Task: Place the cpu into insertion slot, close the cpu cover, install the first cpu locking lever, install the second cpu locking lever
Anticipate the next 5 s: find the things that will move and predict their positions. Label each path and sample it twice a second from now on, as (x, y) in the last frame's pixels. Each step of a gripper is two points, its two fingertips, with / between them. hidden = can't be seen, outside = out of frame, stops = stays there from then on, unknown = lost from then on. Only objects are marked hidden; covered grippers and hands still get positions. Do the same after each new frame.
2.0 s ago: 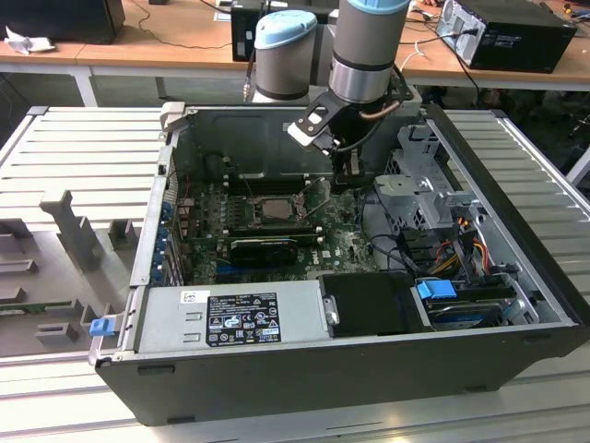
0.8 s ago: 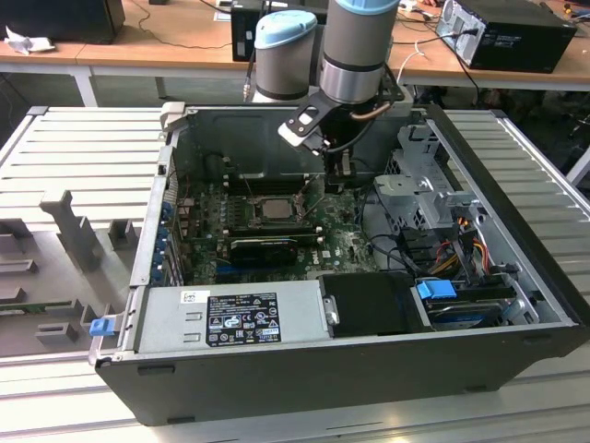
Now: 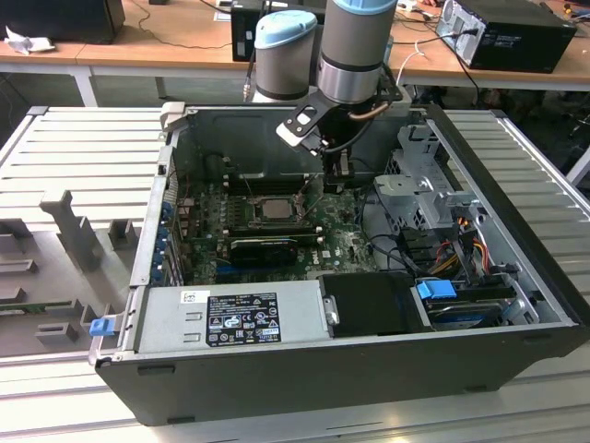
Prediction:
gripper: (329, 193)/(329, 192) (328, 193)/(328, 192) (327, 193)/(327, 192) (326, 193)/(326, 192) (325, 193)/(324, 192) (324, 193)/(324, 192) (322, 193)/(322, 192) (320, 193)/(320, 192) (318, 193)/(318, 192) stops

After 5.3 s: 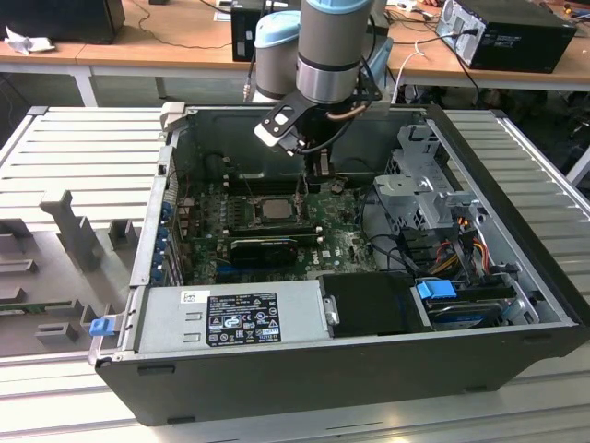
first metal CPU locking lever: (302, 202) (301, 202) (299, 201) (297, 201) (295, 203) (293, 204) (290, 205) (289, 206) (286, 208) (285, 211) (283, 213)
gripper: (312, 193)/(312, 192) (309, 193)/(309, 192) (307, 193)/(307, 192) (304, 193)/(304, 192) (301, 193)/(301, 193) (293, 196)/(293, 196) (288, 202)/(288, 202) (282, 203)/(282, 202) (279, 203)/(279, 202) stops

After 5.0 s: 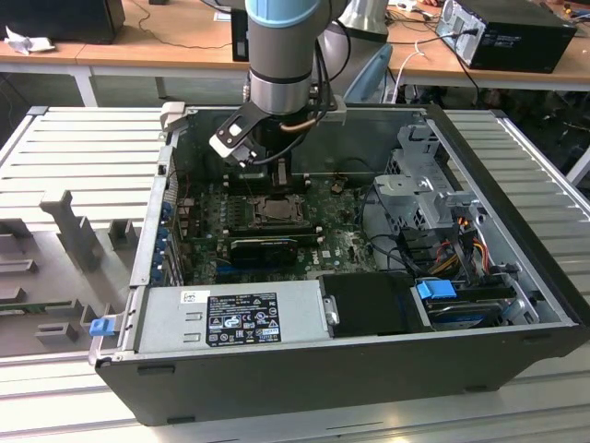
gripper: (277, 200)/(277, 200) (277, 199)/(277, 198) (278, 195)/(277, 195) (278, 191)/(278, 191) (278, 180)/(278, 180) (278, 175)/(278, 175) stops

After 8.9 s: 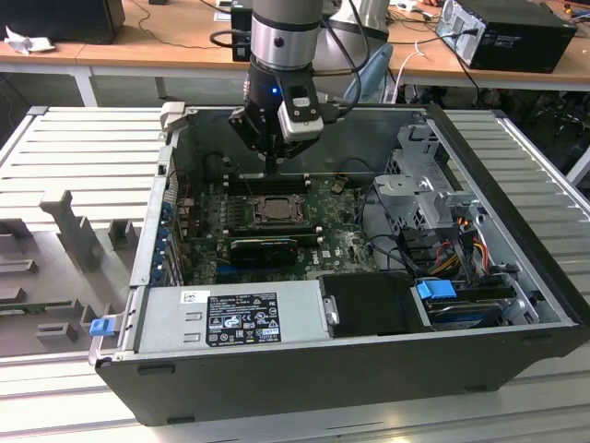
gripper: (271, 175)/(270, 175) (271, 176)/(270, 176) (270, 176)/(270, 176) (275, 177)/(275, 177) (278, 177)/(277, 177) (278, 177)/(278, 177) (277, 176)/(277, 177) (276, 176)/(276, 176) (269, 177)/(269, 177) (266, 181)/(266, 181) (261, 183)/(261, 183)

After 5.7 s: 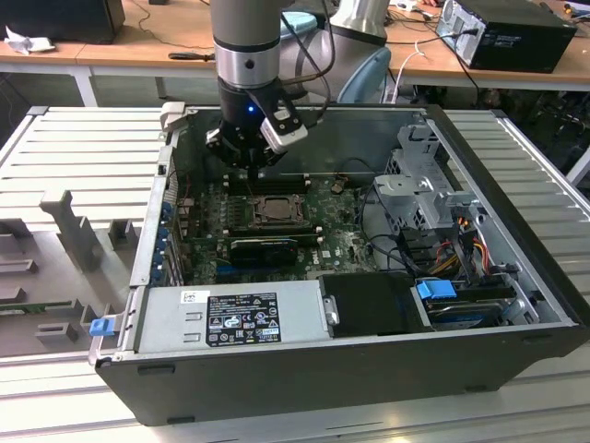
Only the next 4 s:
gripper: (253, 186)/(253, 186) (246, 182)/(246, 182) (243, 182)/(243, 182) (241, 182)/(240, 182) (236, 182)/(235, 182) (232, 178)/(232, 178) (233, 176)/(233, 176) (238, 176)/(237, 176) (241, 176)/(241, 176)

